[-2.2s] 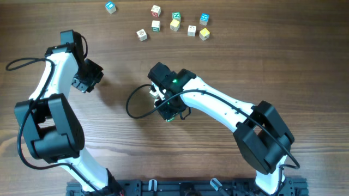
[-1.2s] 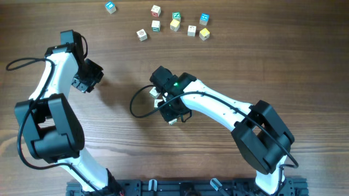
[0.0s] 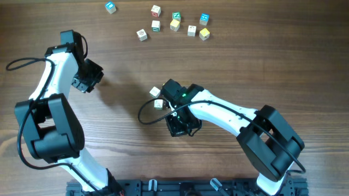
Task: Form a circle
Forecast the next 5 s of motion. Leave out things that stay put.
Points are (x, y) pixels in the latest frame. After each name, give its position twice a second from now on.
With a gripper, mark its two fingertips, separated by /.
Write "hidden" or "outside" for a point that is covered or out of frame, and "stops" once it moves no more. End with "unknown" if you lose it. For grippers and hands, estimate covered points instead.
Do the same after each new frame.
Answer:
white block with green lettering: hidden (171, 118) (169, 116) (167, 114) (168, 113) (168, 113) (169, 112) hidden hidden hidden (168, 108)
robot's right gripper: (176, 135)/(176, 135) (175, 126)/(175, 126) (169, 120)/(170, 120) (161, 111)/(175, 110) (161, 116)/(176, 114) (164, 113)/(177, 112) (167, 113)/(175, 112) (165, 114)/(174, 113) (166, 113)/(173, 112) (165, 110)/(172, 108) (165, 110)/(172, 108)

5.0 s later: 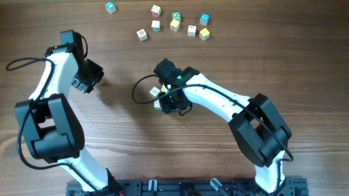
robot's left gripper: (93, 89)/(100, 81) (93, 89)/(100, 81) (106, 78)/(106, 78) (135, 58)/(135, 58) (130, 39)/(130, 39) (136, 76)/(136, 76) (144, 74)/(144, 74) (151, 82)/(151, 82) (148, 84)/(148, 85) (149, 88)/(150, 88) (152, 89)/(152, 89)
robot's right gripper: (165, 110)/(172, 108) (162, 107)/(172, 105) (216, 64)/(228, 68) (232, 60)/(245, 63) (198, 75)/(199, 75) (209, 67)/(210, 67) (223, 52)/(245, 57) (222, 46)/(245, 50) stops

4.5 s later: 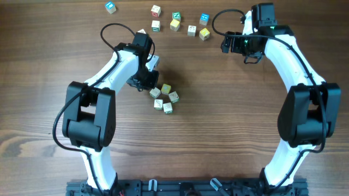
robot's left gripper: (149, 88)/(150, 88) (152, 89)/(152, 89) (152, 89)/(153, 89) (147, 83)/(148, 83) (145, 87)/(158, 91) (151, 89)/(163, 94) (152, 92)/(162, 96) (152, 92)/(161, 95) (150, 91)/(160, 95) (149, 85)/(162, 90) (127, 77)/(142, 75)

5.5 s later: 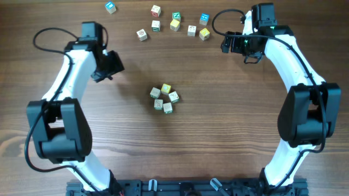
robot's left gripper: (105, 75)/(119, 69) (83, 82)/(98, 72) (79, 85)/(100, 71) stops
robot's right gripper: (222, 46)/(245, 50) (222, 44)/(245, 50) (196, 81)/(207, 83) (168, 99)/(184, 96) (160, 109)/(173, 107) (163, 112)/(174, 110) (165, 111)/(172, 110) (165, 110)/(172, 109) (164, 110)/(174, 108) (181, 89)/(185, 88) (186, 98)/(186, 98)

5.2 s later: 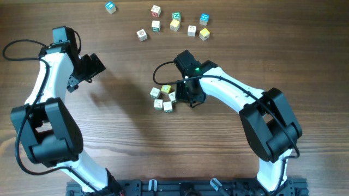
robot's left gripper: (79, 85)/(100, 71) (79, 85)/(100, 71) (79, 85)/(100, 71) (79, 85)/(100, 71) (87, 76)/(107, 62) (116, 95)/(125, 90) (132, 91)/(145, 89) (142, 104)/(155, 104) (148, 105)/(161, 106) stops
robot's right gripper: (183, 100)/(183, 100) (181, 98)/(181, 98) (179, 99)/(180, 99) (195, 85)/(197, 85) (240, 68)/(251, 72) (247, 59)/(269, 68) (247, 52)/(269, 62) stops

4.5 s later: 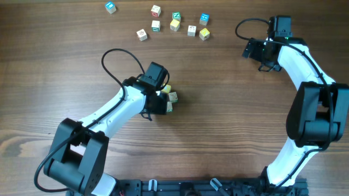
robot's left gripper: (151, 108)/(163, 108) (149, 107)/(161, 108) (147, 106)/(158, 107) (151, 99)/(153, 99) (128, 89)/(130, 89) (105, 87)/(107, 85) (103, 84)/(108, 80) (90, 91)/(109, 75) stops
robot's right gripper: (247, 52)/(269, 62) (247, 52)/(269, 62) (247, 52)/(269, 62) (247, 52)/(269, 62) (247, 52)/(269, 62) (229, 54)/(239, 59) (169, 96)/(192, 91) (163, 114)/(177, 108) (161, 112)/(173, 108) (164, 110)/(175, 107) (165, 110)/(172, 107)

